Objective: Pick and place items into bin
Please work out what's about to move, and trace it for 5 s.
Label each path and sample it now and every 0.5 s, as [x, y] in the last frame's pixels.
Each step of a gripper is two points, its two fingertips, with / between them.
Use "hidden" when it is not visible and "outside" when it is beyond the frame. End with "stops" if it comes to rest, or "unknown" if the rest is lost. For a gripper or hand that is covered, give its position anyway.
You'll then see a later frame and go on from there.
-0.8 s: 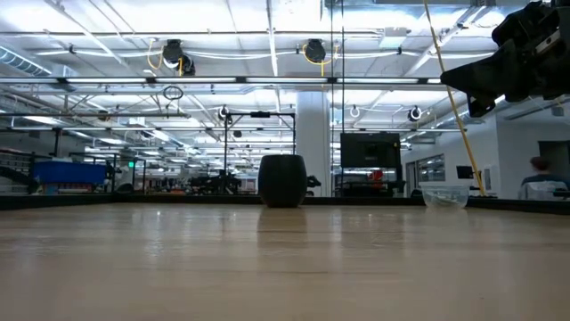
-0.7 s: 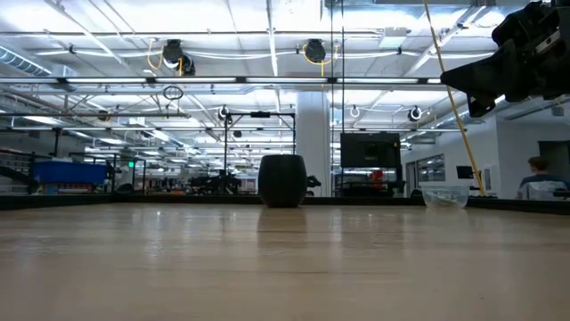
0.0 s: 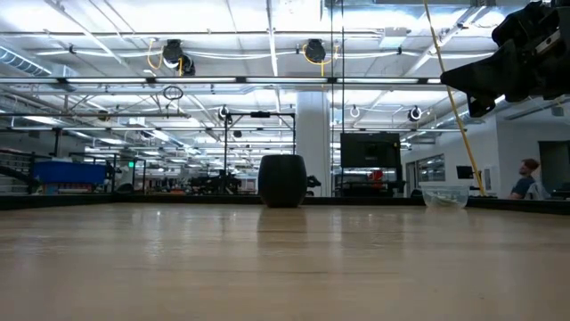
robot's left gripper: outside [98, 97]/[98, 97] [253, 107]/[253, 106] [221, 132]/[221, 131] [177, 97]/[177, 97] [160, 94]/[160, 94] [143, 98]/[143, 98] [144, 113]/[142, 111] stops

